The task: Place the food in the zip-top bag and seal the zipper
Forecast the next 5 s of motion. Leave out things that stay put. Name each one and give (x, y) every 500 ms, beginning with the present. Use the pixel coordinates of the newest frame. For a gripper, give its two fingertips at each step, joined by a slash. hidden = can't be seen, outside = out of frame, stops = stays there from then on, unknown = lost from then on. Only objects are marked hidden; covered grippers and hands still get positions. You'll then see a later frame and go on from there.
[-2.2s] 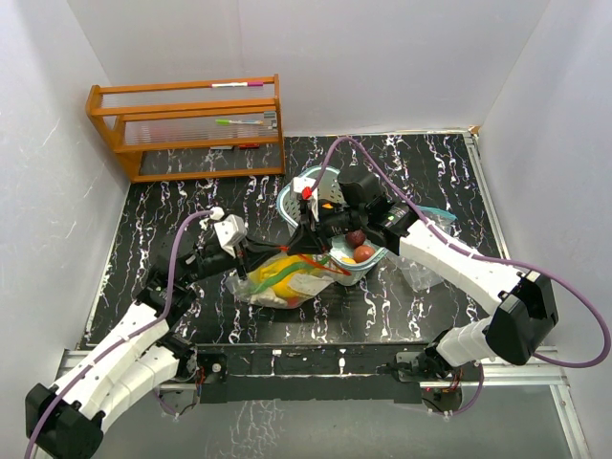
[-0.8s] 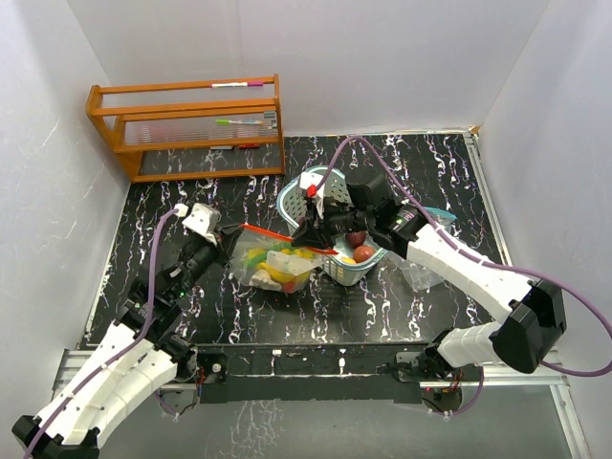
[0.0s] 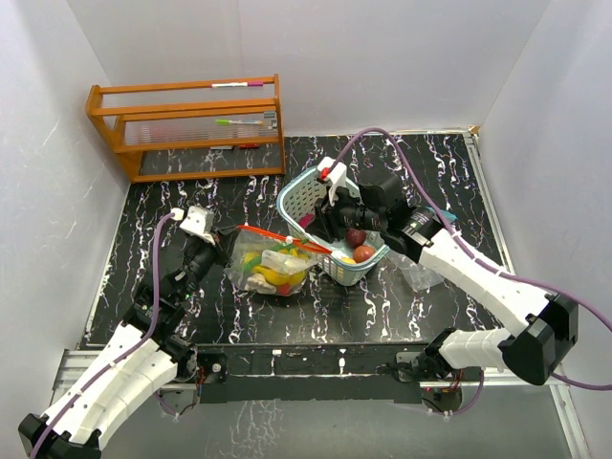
filled zip bag with red zipper: (274, 262) (271, 262) (269, 262) (269, 261) (268, 261) (266, 261) (266, 261) (269, 263) (266, 263) (251, 254) (209, 229)
robot's left gripper: (236, 226)/(238, 227) (235, 226)/(237, 227) (235, 226)/(236, 227) (235, 226)/(236, 226) (234, 226)/(236, 226) (234, 226)/(235, 227) (233, 226)/(234, 227) (231, 226)/(232, 226) (221, 223)/(222, 224) (210, 219)/(211, 219) (174, 195)/(176, 194)
robot's right gripper: (305, 228)/(310, 220) (305, 243)/(309, 236) (306, 249)/(312, 241) (286, 239)/(290, 227) (283, 249)/(286, 238) (282, 245)/(285, 235) (281, 242)/(282, 239) (291, 244)/(292, 241) (311, 260)/(312, 257) (313, 267)/(327, 246) (312, 236)/(339, 215)

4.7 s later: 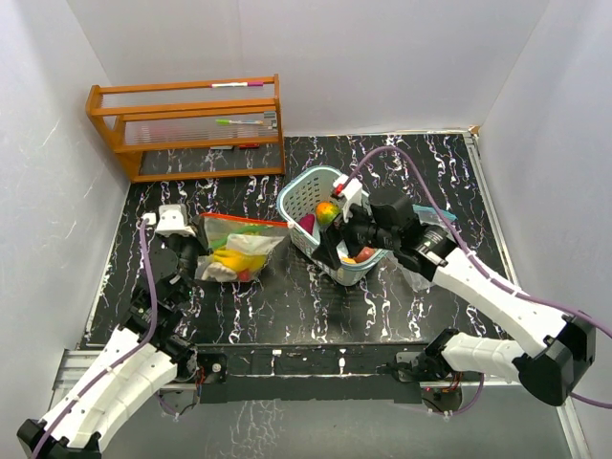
filled zip bag with red zipper: (239, 247) (184, 214) (168, 227) (164, 224) (163, 222) (164, 222) (167, 224) (167, 225) (166, 218) stops
clear zip bag with blue zipper: (421, 247) (421, 247) (418, 249) (419, 248) (419, 249) (418, 241) (413, 175) (369, 199) (366, 192) (375, 177) (375, 176)
robot's left gripper: (198, 215)/(200, 215) (151, 192)/(172, 185) (157, 192)/(197, 182) (214, 186)/(248, 199) (225, 191)/(257, 207) (226, 192)/(259, 208) (233, 182)/(263, 198) (259, 177)/(268, 199) (291, 190)/(293, 207) (299, 183)/(306, 191) (335, 165)/(344, 172)
robot's right gripper: (312, 254)/(334, 230) (325, 221)/(357, 208) (378, 198)/(413, 206) (413, 218)/(445, 236) (405, 247)/(434, 260) (424, 249)/(426, 250) (426, 188)/(428, 188) (377, 214)/(378, 212) (375, 207)/(377, 205) (386, 191)/(387, 190) (385, 191)/(386, 190)

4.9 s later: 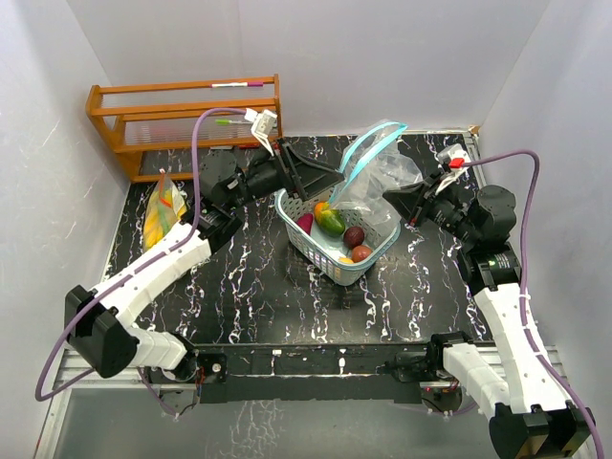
clear zip bag with blue zipper: (375, 176) (374, 178) (375, 179) (375, 187) (374, 189) (370, 191) (346, 185) (280, 178) (242, 184) (243, 192) (244, 193)
robot's left gripper: (333, 167)/(342, 173) (349, 162)/(359, 170) (351, 168)/(365, 176) (347, 159)/(359, 170) (344, 155)/(358, 164) (344, 157)/(356, 164) (345, 168)/(346, 168) (240, 144)/(242, 145) (234, 174)/(236, 175) (233, 180)/(235, 180) (236, 180)/(238, 181)
robot's right gripper: (385, 191)/(386, 190) (384, 193)/(386, 192) (384, 196)/(386, 195) (384, 200)/(385, 198) (383, 204)/(385, 202) (383, 208)/(385, 206) (384, 210)/(389, 205) (382, 187)/(390, 181) (291, 192)/(304, 184) (260, 187)/(272, 180) (244, 195)/(251, 192)

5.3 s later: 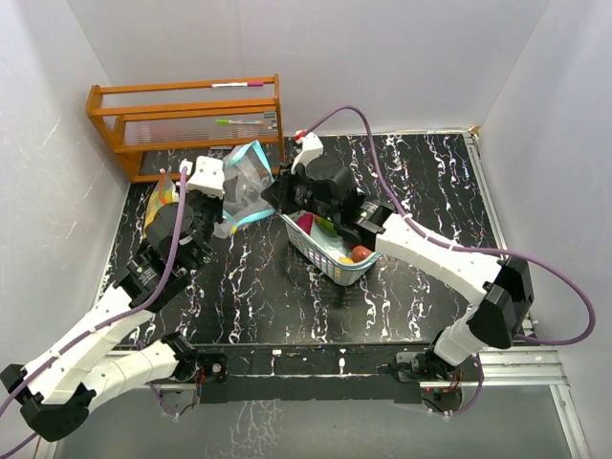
clear zip bag with blue zipper: (243, 188) (244, 202) (237, 215) (242, 232) (248, 238) (251, 239) (253, 241) stops
light blue plastic basket: (337, 225) (337, 225) (337, 225) (337, 225) (337, 225) (337, 225) (327, 218) (315, 210) stops
green and orange mango: (330, 219) hidden (330, 219) (330, 219) (330, 219) hidden hidden (314, 175) (296, 200) (273, 243) (268, 239)
orange-red peach: (361, 254) (361, 254) (361, 254) (361, 254) (361, 254) (361, 255) (355, 243) (346, 228) (342, 226) hidden hidden
dark red plum: (354, 236) hidden (354, 236) (354, 236) (354, 236) (358, 240) (347, 230) (334, 218) hidden hidden (323, 210)
small yellow food piece: (346, 261) (346, 261) (346, 261) (346, 261) (346, 261) (347, 262) (340, 255) (333, 248) (333, 248) hidden hidden
robot's left gripper: (210, 177)/(212, 177) (188, 175)/(190, 175) (179, 181)/(181, 181) (197, 194)/(199, 194) (205, 201)/(207, 201) (208, 201)/(210, 202) (209, 203)/(211, 203) (215, 205)/(217, 206) (216, 206)/(218, 206) (218, 206)/(220, 206) (227, 209)/(229, 209)
robot's right gripper: (263, 192)/(266, 192) (284, 201)/(290, 201) (281, 206)/(308, 191) (310, 225)/(344, 218) (321, 230)/(352, 222) (319, 243)/(345, 235) (323, 224)/(336, 221) (313, 203)/(325, 197) (299, 224)/(307, 214) (287, 270)/(292, 259) (280, 264)/(287, 254)

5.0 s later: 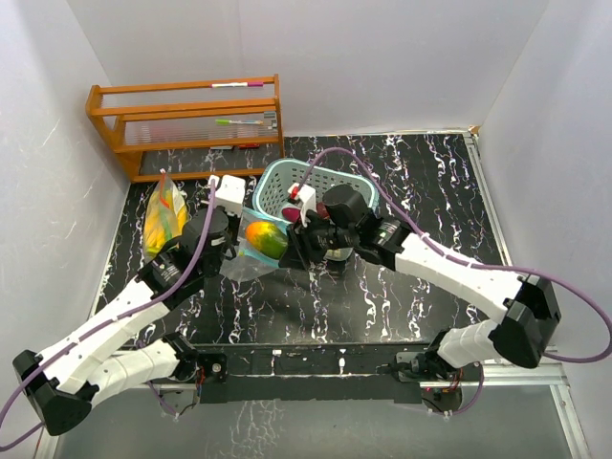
clear zip bag with blue zipper: (252, 246) (251, 248) (251, 249) (246, 250) (232, 236) (231, 238) (231, 238) (238, 241) (248, 247) stops
light blue plastic basket: (315, 210) (315, 210) (315, 210) (315, 210) (315, 210) (315, 211) (317, 212) (327, 217) stops
green and orange mango: (268, 239) (256, 232) (256, 236) (246, 244) (231, 227) (230, 233) (231, 234) (238, 237) (250, 244) (248, 244) (241, 242)
orange-red peach: hidden hidden hidden hidden (332, 226) (334, 227) hidden hidden (285, 228) (248, 231) (257, 241)
dark red plum: (323, 210) hidden hidden hidden (323, 210) hidden hidden hidden hidden (340, 218) (340, 218)
purple sweet potato: (295, 217) hidden hidden (295, 217) (295, 217) (296, 217) (300, 219) (307, 225) hidden hidden hidden
small yellow food piece: hidden (333, 248) (333, 248) (333, 248) (333, 248) (333, 248) (335, 251) (344, 257) (344, 257) hidden hidden
robot's left gripper: (228, 209)/(229, 210) (239, 218)/(241, 219) (242, 218)/(244, 219) (226, 216)/(227, 216) (201, 201)/(203, 201) (203, 205)/(205, 205) (204, 204)/(206, 204) (214, 206)/(216, 206) (229, 212)/(231, 212) (233, 215)/(235, 216) (227, 217)/(229, 217)
robot's right gripper: (279, 262)/(287, 253) (266, 254)/(276, 245) (260, 261)/(286, 240) (283, 232)/(315, 214) (311, 218)/(343, 209) (320, 234)/(349, 224) (327, 233)/(349, 226) (331, 226)/(353, 219) (268, 267)/(280, 247) (237, 240)/(255, 224) (242, 237)/(270, 214)

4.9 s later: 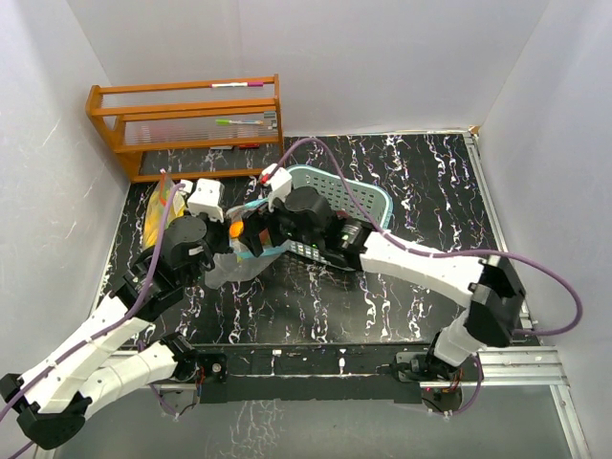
green and orange mango: (243, 239) (233, 255) (233, 250) (232, 249) (232, 250) (235, 252) (236, 252) (236, 252) (234, 251) stops
orange-red peach: (259, 237) (250, 256) (251, 253) (249, 254) (249, 256) (252, 257) (250, 258) (250, 259) (248, 258) stops
dark red plum: (340, 218) hidden hidden hidden hidden (280, 223) (254, 253) (255, 260) (254, 261) (253, 262) (250, 265)
robot's right gripper: (239, 236)/(267, 214) (295, 193)/(330, 186) (320, 224)/(353, 221) (328, 222)/(354, 222) (327, 220)/(346, 219) (269, 243)/(281, 228) (245, 244)/(259, 232) (234, 242)/(263, 223) (289, 193)/(325, 188) (292, 223)/(323, 218) (305, 229)/(320, 226)

